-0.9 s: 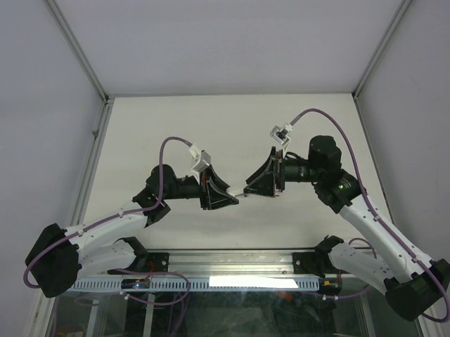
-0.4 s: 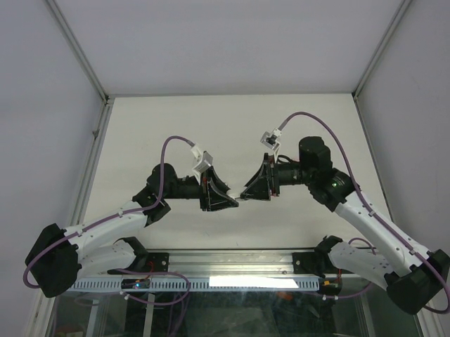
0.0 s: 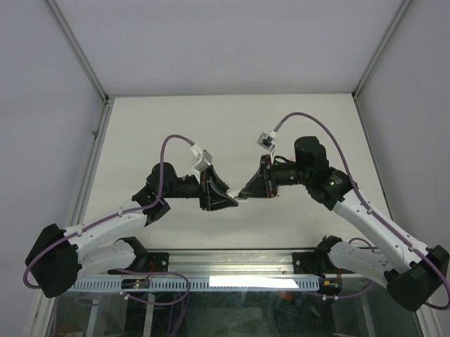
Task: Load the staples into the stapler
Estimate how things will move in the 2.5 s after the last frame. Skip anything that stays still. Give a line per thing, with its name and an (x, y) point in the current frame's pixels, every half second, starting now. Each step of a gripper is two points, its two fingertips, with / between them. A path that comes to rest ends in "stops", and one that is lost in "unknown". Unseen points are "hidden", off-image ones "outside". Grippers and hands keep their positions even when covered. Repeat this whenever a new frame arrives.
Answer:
white and pink stapler: (238, 194) hidden hidden hidden (292, 167) (292, 167)
robot's left gripper: (238, 196)/(239, 203) (210, 160)/(222, 177) (199, 155)/(215, 166) (196, 158)/(213, 164) (184, 162)/(202, 159) (122, 162)/(140, 148)
robot's right gripper: (240, 193)/(240, 192) (259, 170)/(262, 169) (282, 163)/(285, 163) (283, 162)/(287, 162) (275, 164)/(293, 164) (310, 145)/(330, 153)

